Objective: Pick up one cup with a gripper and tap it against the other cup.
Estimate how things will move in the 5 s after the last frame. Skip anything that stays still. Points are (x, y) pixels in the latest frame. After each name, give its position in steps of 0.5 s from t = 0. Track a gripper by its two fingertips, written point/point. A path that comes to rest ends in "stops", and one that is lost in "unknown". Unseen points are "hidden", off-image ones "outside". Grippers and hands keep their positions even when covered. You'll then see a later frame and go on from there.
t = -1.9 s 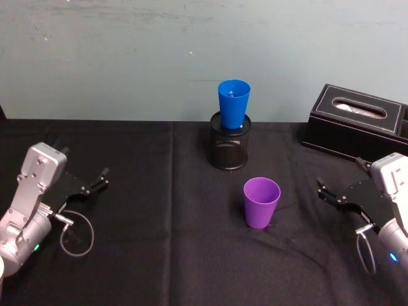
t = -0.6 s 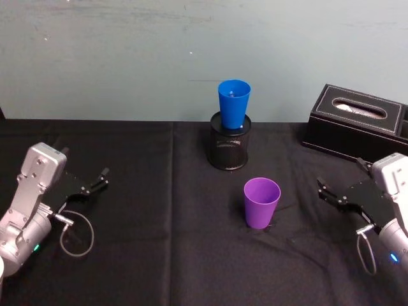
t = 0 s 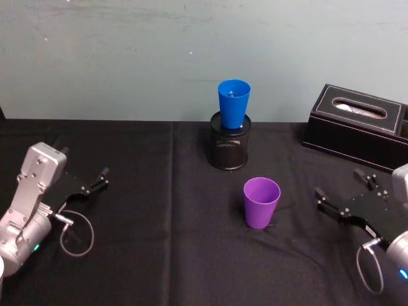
purple plastic cup: (261, 202) (261, 202) (261, 202) (261, 202) (261, 202) (261, 202) (261, 202) (261, 201) (262, 197) (266, 189) (272, 179)
robot's right gripper: (318, 193)/(354, 175) (289, 212)/(323, 191) (265, 215)/(298, 193) (253, 210)/(285, 188) (246, 207)/(277, 186) (240, 202)/(270, 182) (242, 201)/(267, 183) (243, 199)/(266, 184) (244, 198)/(267, 182) (251, 179)/(276, 163) (261, 164)/(288, 150)

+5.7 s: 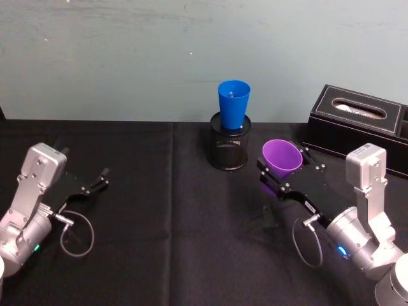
purple plastic cup: (279, 166) (280, 166) (280, 166) (280, 166) (280, 166) (279, 159) (272, 144) (263, 129) (255, 122) (252, 118) (251, 113)
robot's right gripper: (260, 162)/(287, 147) (260, 162)/(287, 148) (260, 163)/(287, 148) (260, 162)/(287, 148) (260, 162)/(287, 148) (259, 157)/(286, 142) (255, 139)/(282, 125) (244, 122)/(270, 109) (236, 117)/(261, 104) (234, 113)/(258, 101) (233, 107)/(257, 95)

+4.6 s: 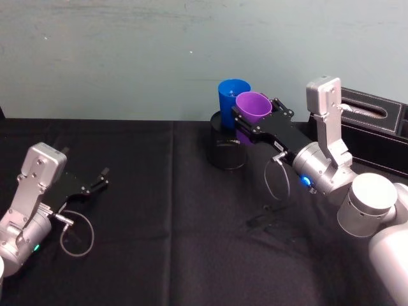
purple plastic cup: (251, 117) (251, 112) (251, 109) (252, 112) (257, 117) (259, 121) (259, 122) (259, 122) (259, 122) (259, 122) (262, 126)
robot's right gripper: (233, 112)/(258, 100) (234, 107)/(258, 95) (233, 104)/(257, 91) (234, 106)/(258, 94) (239, 114)/(263, 100) (240, 118)/(265, 104) stops

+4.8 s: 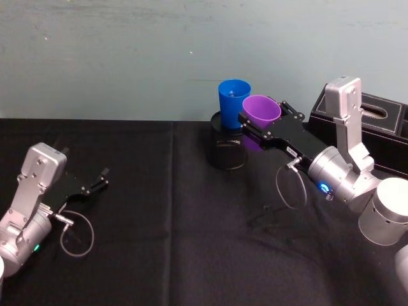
purple plastic cup: (259, 122) (266, 132) (270, 156) (261, 174) (257, 187) (256, 196) (255, 201) stops
robot's right gripper: (240, 117)/(265, 103) (248, 127)/(271, 114) (251, 150)/(275, 136) (245, 169)/(269, 154) (238, 187)/(261, 171) (238, 194)/(262, 178) (237, 199)/(260, 183) (237, 199)/(260, 183) (234, 202)/(264, 181) (234, 202)/(264, 181) (234, 196)/(265, 176)

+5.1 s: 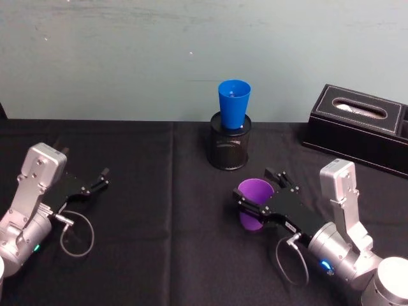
robot's right gripper: (234, 194)/(265, 173) (240, 182)/(272, 162) (251, 174)/(285, 157) (271, 166)/(306, 153) (287, 164)/(323, 154) (291, 169)/(327, 160) (293, 171)/(329, 163) stops

